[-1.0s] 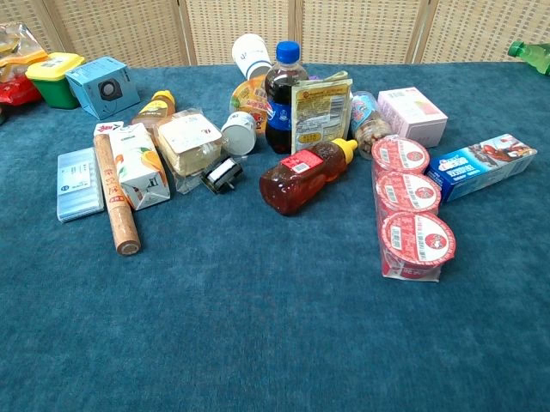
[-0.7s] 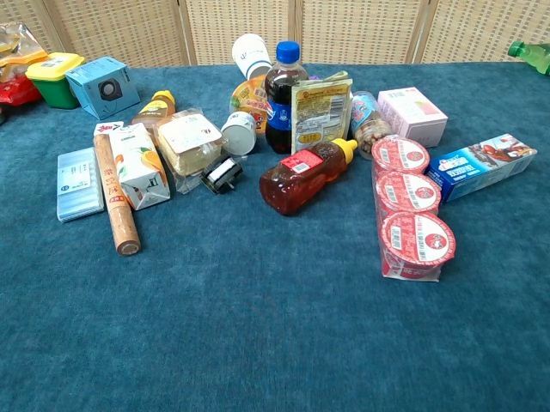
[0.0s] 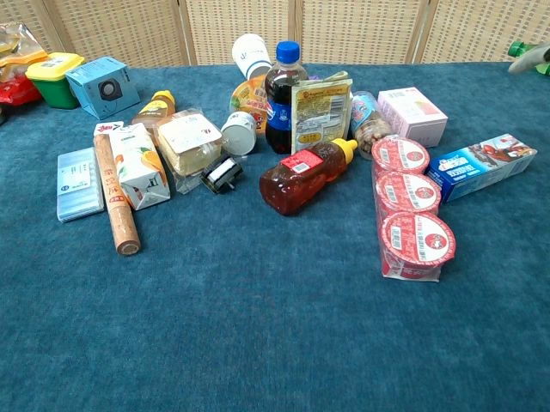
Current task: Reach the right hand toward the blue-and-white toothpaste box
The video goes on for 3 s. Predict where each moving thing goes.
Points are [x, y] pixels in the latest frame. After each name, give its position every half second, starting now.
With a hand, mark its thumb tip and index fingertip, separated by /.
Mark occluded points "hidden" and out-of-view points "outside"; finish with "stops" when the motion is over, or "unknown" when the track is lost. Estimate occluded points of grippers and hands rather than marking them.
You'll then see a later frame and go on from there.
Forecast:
blue-and-white toothpaste box: [480, 167] [480, 167] [480, 167] [480, 167] [487, 169] [508, 155] [524, 128]
five-fingered robot hand: [548, 116]/[510, 71] [548, 167]/[486, 110] [528, 188]/[465, 126] [517, 200]/[455, 142] [511, 202]/[462, 151] [528, 175]/[493, 133] [548, 142]/[516, 105]

